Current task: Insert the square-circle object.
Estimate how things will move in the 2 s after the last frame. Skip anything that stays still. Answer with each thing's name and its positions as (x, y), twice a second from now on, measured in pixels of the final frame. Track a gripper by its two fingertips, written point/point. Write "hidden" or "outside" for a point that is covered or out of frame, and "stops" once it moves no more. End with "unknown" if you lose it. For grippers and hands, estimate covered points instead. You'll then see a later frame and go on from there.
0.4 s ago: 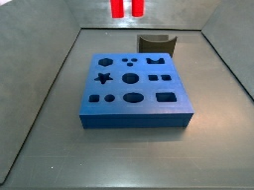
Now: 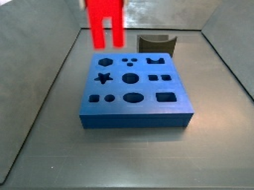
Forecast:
red square-circle peg: (106, 18) (96, 40) (96, 53) (95, 66) (95, 79)
robot gripper: (83, 9)/(125, 7) (78, 42)/(115, 40) (78, 55)/(114, 53) (79, 68)/(112, 67) (79, 81)/(111, 81)

